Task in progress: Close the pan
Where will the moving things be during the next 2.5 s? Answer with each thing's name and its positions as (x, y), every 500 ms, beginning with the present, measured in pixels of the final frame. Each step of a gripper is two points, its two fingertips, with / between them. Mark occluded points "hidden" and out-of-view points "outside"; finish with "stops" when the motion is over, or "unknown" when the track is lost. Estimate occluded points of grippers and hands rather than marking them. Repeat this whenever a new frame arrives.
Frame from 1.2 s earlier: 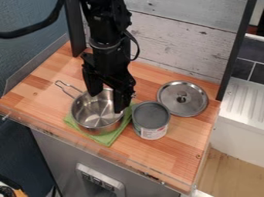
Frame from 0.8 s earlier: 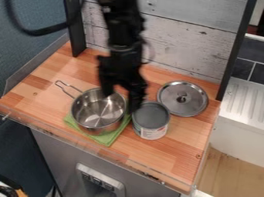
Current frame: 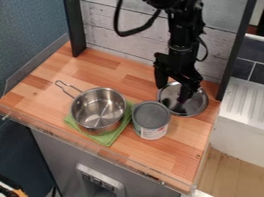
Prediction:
round steel lid: (182, 99) (183, 99) (187, 88) (168, 76) (133, 86) (98, 102)
black robot gripper: (161, 87)/(182, 102) (176, 99)/(184, 104) (180, 89)/(188, 94) (160, 77)/(168, 81) (126, 87)/(133, 91) (91, 103)/(98, 107)

